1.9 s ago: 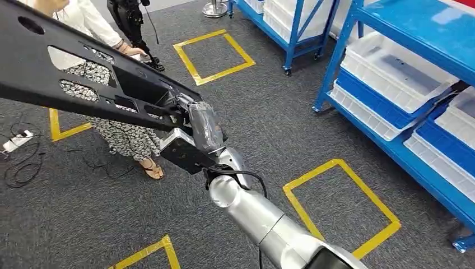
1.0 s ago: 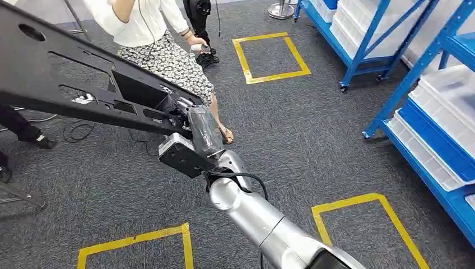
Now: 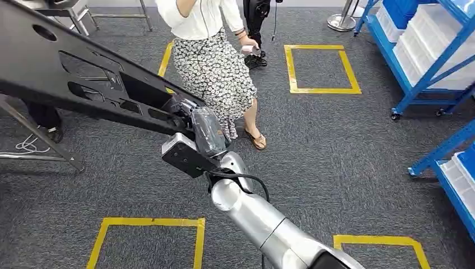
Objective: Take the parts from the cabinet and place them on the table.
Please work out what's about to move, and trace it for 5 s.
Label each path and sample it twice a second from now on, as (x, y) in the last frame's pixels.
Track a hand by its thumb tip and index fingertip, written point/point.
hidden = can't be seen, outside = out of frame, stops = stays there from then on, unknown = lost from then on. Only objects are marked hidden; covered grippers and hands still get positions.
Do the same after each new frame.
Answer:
black plastic license plate holder: (96, 80) (90, 81) (88, 84) (88, 82) (89, 79) (87, 78) (85, 80) (80, 82) (83, 89) (87, 92) (91, 95)
right robot hand: (174, 123)/(168, 104) (168, 123)/(162, 105) (168, 124)/(162, 106) (167, 124)/(162, 106) (167, 123)/(162, 106) (165, 123)/(159, 105) (166, 121)/(160, 103) (162, 123)/(157, 106) (165, 125)/(160, 108) stops
human hand (person in floral skirt) on the left: outside outside outside (338, 0)/(346, 1) (393, 0)/(403, 3) (448, 2)/(463, 7) outside outside outside outside outside
human hand (person in floral skirt) on the right: (253, 44)/(259, 49) (279, 47)/(284, 53) (314, 53)/(318, 60) (348, 63)/(352, 70) (395, 83)/(398, 91) (434, 103)/(435, 112) (470, 141)/(474, 150) outside outside outside outside
human hand (person in black): outside outside outside outside outside outside outside outside (12, 19)/(6, 26) (20, 21)/(14, 29) (28, 22)/(22, 31)

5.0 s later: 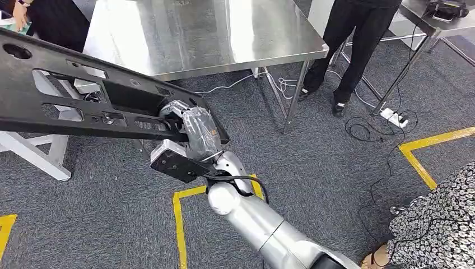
black plastic license plate holder: (91, 95) (156, 76) (229, 65) (386, 74) (387, 74) (389, 73) (389, 73) (388, 73) (386, 73) (392, 66) (390, 65)
right robot hand: (166, 126)/(160, 110) (220, 113)/(215, 96) (280, 111)/(272, 94) (414, 123)/(407, 102) (418, 124)/(410, 103) (423, 124)/(414, 104) (425, 125)/(416, 105) (426, 126)/(417, 106) (427, 126)/(418, 106) (425, 120)/(416, 100) (422, 119)/(413, 100)
human hand (person in black): (28, 22)/(22, 31) (33, 26)/(27, 34) (34, 18)/(26, 27) (39, 21)/(31, 32) (41, 20)/(32, 31) (42, 19)/(32, 31) (42, 18)/(34, 30) (42, 18)/(36, 28) (42, 17)/(37, 27) (39, 21)/(35, 30) (35, 23)/(31, 32)

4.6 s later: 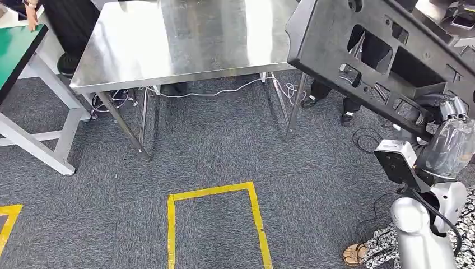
black plastic license plate holder: (393, 64) (389, 66) (385, 68) (381, 71) (382, 72) (388, 77) (393, 81) (397, 83) (402, 87) (405, 90) (408, 91)
right robot hand: (425, 119)/(416, 99) (421, 120)/(412, 100) (417, 120)/(408, 101) (416, 123)/(407, 103) (417, 124)/(409, 104) (426, 129)/(416, 109) (433, 133)/(422, 112) (436, 135)/(426, 115) (443, 141)/(433, 120) (448, 145)/(438, 124) (451, 146)/(440, 125)
human hand (person in black): (38, 22)/(34, 30) (34, 23)/(30, 32) (30, 25)/(25, 34) (30, 23)/(26, 31) (21, 31)/(17, 40) (18, 34)/(14, 43) outside outside outside outside outside

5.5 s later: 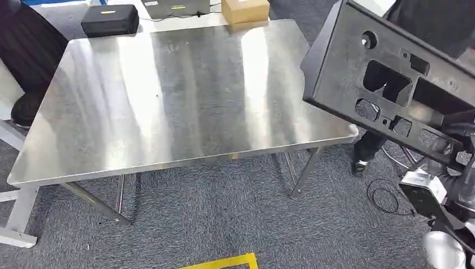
black plastic license plate holder: (410, 92) (421, 94) (423, 95) (417, 93) (411, 89) (407, 90) (403, 90) (398, 90) (387, 91) (339, 98) (248, 103)
right robot hand: (453, 147)/(442, 126) (463, 152)/(453, 131) (468, 154)/(459, 132) (463, 147)/(455, 126) (455, 138)/(447, 117) (450, 136)/(442, 117) (445, 135)/(438, 115) (440, 134)/(432, 114) (422, 130)/(415, 110) (361, 120)/(355, 100) (274, 119)/(267, 99)

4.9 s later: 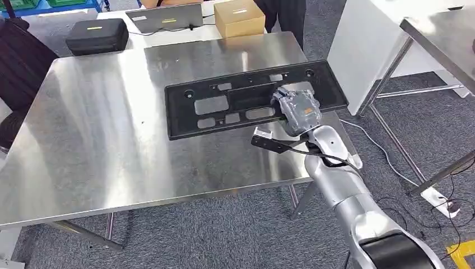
black plastic license plate holder: (255, 100) (220, 118) (223, 128) (244, 134) (247, 135) (248, 136) (250, 136) (253, 135) (254, 135) (256, 134) (255, 130)
right robot hand: (281, 117)/(273, 97) (247, 129)/(240, 111) (246, 139)/(240, 123) (260, 144)/(257, 120) (256, 148)/(253, 120) (251, 160)/(245, 126) (239, 154)/(235, 112) (240, 134)/(249, 88) (268, 155)/(297, 120) (297, 177)/(345, 152) (316, 191)/(375, 173)

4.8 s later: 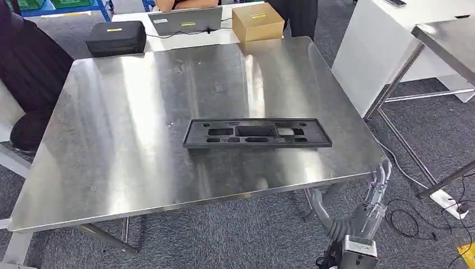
black plastic license plate holder: (257, 134) (253, 126) (250, 117) (247, 108) (247, 93) (246, 77) (246, 63) (245, 53) (244, 44) (242, 36) (245, 34)
right robot hand: (314, 190)/(374, 172) (318, 192)/(377, 176) (322, 193)/(380, 180) (325, 195)/(383, 183) (327, 197)/(385, 185) (328, 199)/(387, 186) (330, 201)/(389, 188) (335, 205)/(389, 191) (339, 220)/(389, 196) (342, 250)/(391, 204) (350, 256)/(395, 208)
human hand (person in black): outside outside outside outside outside outside (22, 36)/(18, 45) (32, 28)/(29, 37) (39, 22)/(35, 30) (39, 17)/(36, 25) (67, 14)/(62, 21)

